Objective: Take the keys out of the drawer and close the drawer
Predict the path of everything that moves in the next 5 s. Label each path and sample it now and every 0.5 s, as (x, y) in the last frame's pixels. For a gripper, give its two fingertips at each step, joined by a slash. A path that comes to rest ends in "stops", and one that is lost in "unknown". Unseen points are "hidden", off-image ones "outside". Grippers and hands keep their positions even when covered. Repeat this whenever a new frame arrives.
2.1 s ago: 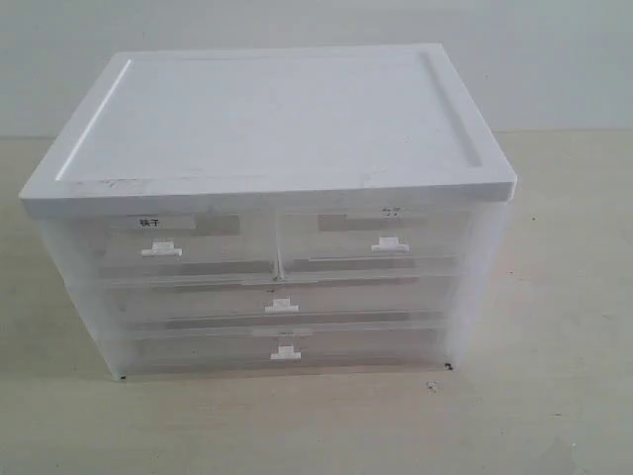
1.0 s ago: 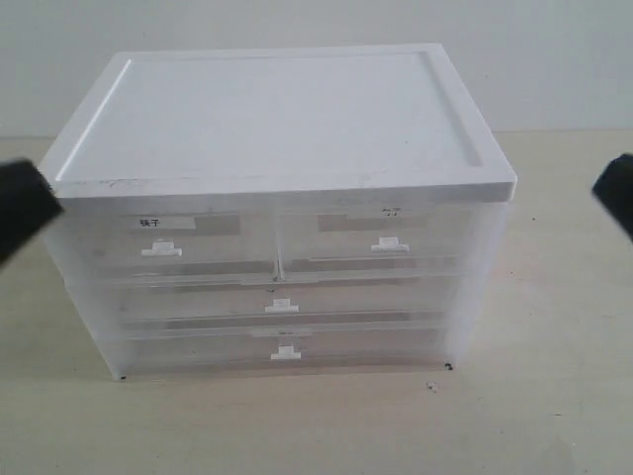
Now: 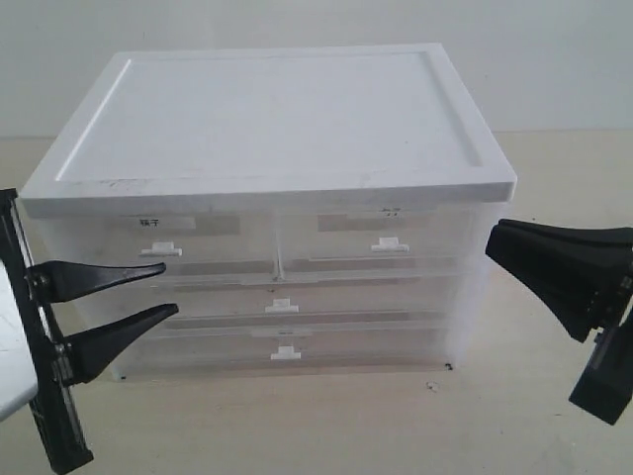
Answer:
robot's left gripper: (158, 264)/(169, 302) (159, 237)/(170, 273) (162, 238)/(172, 272) (163, 246)/(165, 253) (165, 298)/(166, 305) (154, 282)/(160, 305) (167, 241)/(176, 283) (172, 243)/(173, 249) (153, 267)/(155, 273) (187, 143)/(191, 150) outside

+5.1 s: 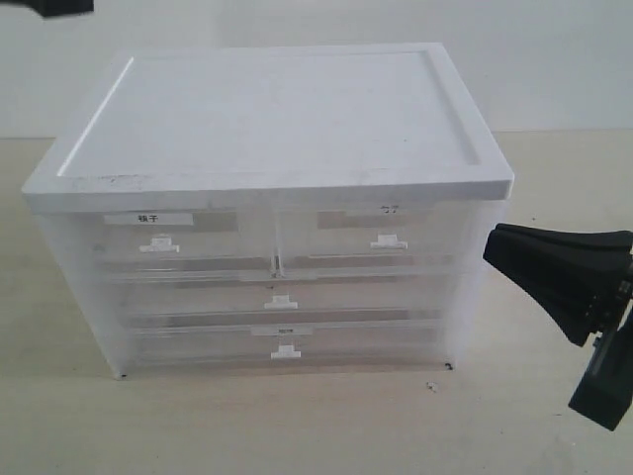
small clear plastic drawer: (176, 198) (176, 198) (176, 198) (176, 198) (174, 193) (172, 185) (172, 185) (172, 184) (174, 179) (175, 173) (172, 178)
plastic drawer cabinet with white top: (274, 204) (274, 204) (274, 204) (274, 204) (272, 201) (270, 197) (270, 197) (270, 196) (269, 193) stops
robot's left gripper: outside outside (191, 249)/(178, 318) (159, 239)/(153, 272) (173, 225)/(168, 256) (150, 239)/(149, 244) (148, 239)/(148, 246) (170, 221)/(168, 264) (160, 209)/(157, 244) (163, 216)/(163, 222) (165, 233)/(164, 239)

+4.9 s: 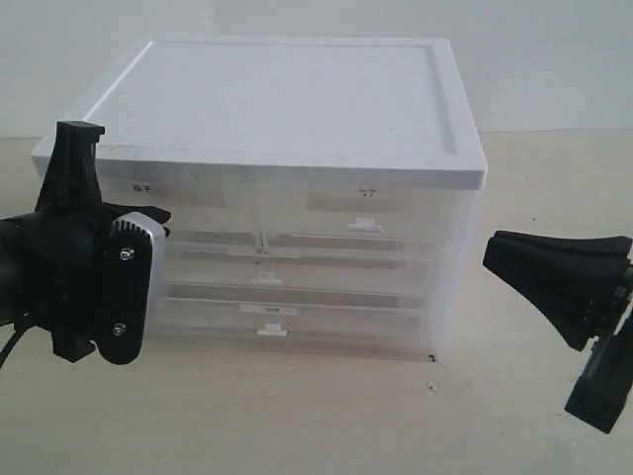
bunch of keys with blue fob: hidden (164, 175) (153, 202) (146, 218) (146, 218) (146, 218) (146, 218) (146, 218) (142, 242) (143, 266) (143, 288)
small clear plastic drawer: (174, 173) (163, 195) (151, 222) (144, 238) (144, 237) (144, 237) (144, 237) (144, 237) (139, 265) (139, 287) (143, 309)
plastic drawer cabinet with white top: (269, 191) (269, 191) (267, 192) (265, 194) (265, 194) (265, 194) (265, 194) (265, 194) (266, 196) (272, 206) (272, 206)
robot's left gripper: (165, 227)/(164, 233) (153, 258)/(152, 265) (145, 305)/(144, 312) (117, 336)/(116, 350) (2, 80)/(49, 151) (207, 186)/(211, 244) (105, 245)/(82, 312) (119, 261)/(116, 273) (106, 298)/(103, 308) (108, 343)/(105, 353) (133, 337)/(112, 407)

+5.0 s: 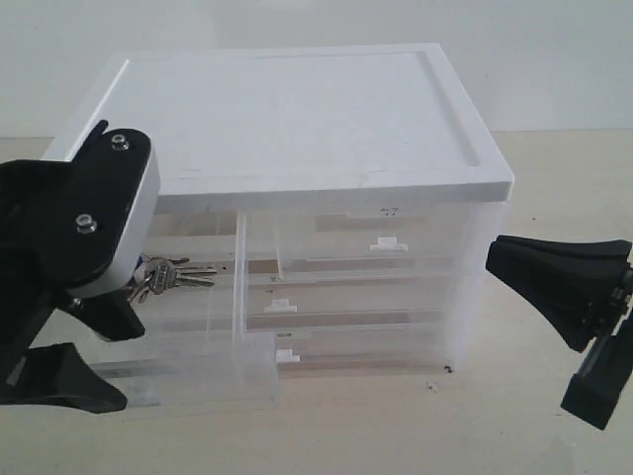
bunch of keys with blue fob: (143, 288) (143, 288) (152, 289) (161, 291) (160, 293) (152, 296) (128, 302) (125, 304) (128, 304) (124, 281) (166, 190)
small clear plastic drawer: (143, 309) (143, 309) (140, 304) (137, 299) stops
robot's left gripper: (133, 337)/(112, 407) (112, 199)/(123, 257) (149, 257)/(173, 308) (171, 276)/(174, 284) (148, 248)/(150, 255) (181, 264)/(212, 320) (193, 270)/(196, 275) (151, 246)/(158, 258) (142, 262)/(169, 319) (162, 277)/(165, 284) (171, 144)/(174, 150)

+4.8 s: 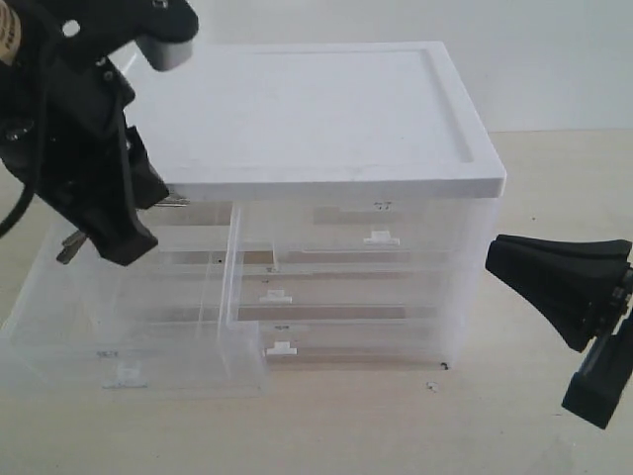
bunch of keys with blue fob: (119, 206) (237, 166) (356, 262) (306, 254) (300, 268) (326, 364) (336, 402) stops
small clear plastic drawer: (136, 298) (136, 298) (136, 298) (136, 298) (137, 297) (138, 296) (139, 294) (142, 278) (151, 251) (162, 221) (171, 197)
robot's left gripper: (152, 185)/(156, 191) (281, 113)/(284, 121) (405, 236)/(408, 244) (346, 219)/(348, 225) (331, 204)/(338, 222) (326, 194)/(338, 221) (285, 354)/(287, 363) (122, 371)/(124, 378) (114, 307)/(117, 314) (123, 264)/(126, 269) (113, 228)/(116, 233)

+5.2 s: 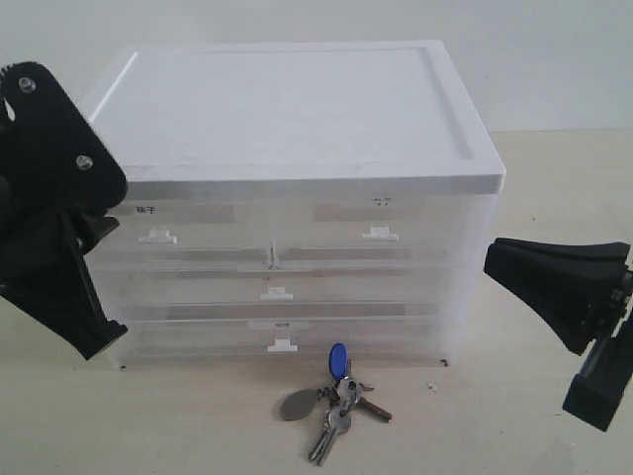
robot's left gripper: (102, 221)/(106, 226) (128, 248)/(131, 253) (123, 225)/(127, 229) (40, 127)/(45, 131) outside outside outside outside outside outside outside
robot's right gripper: (487, 252)/(487, 252) (487, 252)/(487, 252) (486, 255)/(486, 255) (486, 255)/(486, 255) outside outside stops

